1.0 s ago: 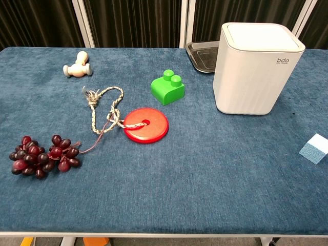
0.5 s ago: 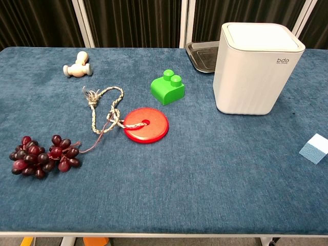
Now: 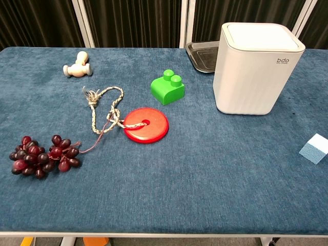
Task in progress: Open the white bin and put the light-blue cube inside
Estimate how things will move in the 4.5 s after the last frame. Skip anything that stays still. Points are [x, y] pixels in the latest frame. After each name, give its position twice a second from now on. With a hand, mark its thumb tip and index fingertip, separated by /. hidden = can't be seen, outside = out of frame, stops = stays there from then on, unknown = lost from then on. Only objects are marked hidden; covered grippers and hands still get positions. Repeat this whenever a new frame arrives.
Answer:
white bin lid: [261, 36] [261, 36] [259, 37] [257, 13] stops
light-blue cube: [316, 149] [316, 149] [316, 149] [316, 149] [316, 149] [317, 150] [318, 110] [319, 19] hidden hidden
five-fingered robot hand: outside [277, 80]/[259, 35] [277, 86]/[261, 45] [298, 66]/[297, 16] [327, 137]/[322, 92] [327, 170]/[309, 132] [327, 167]/[307, 146] outside [283, 14]/[284, 0] outside

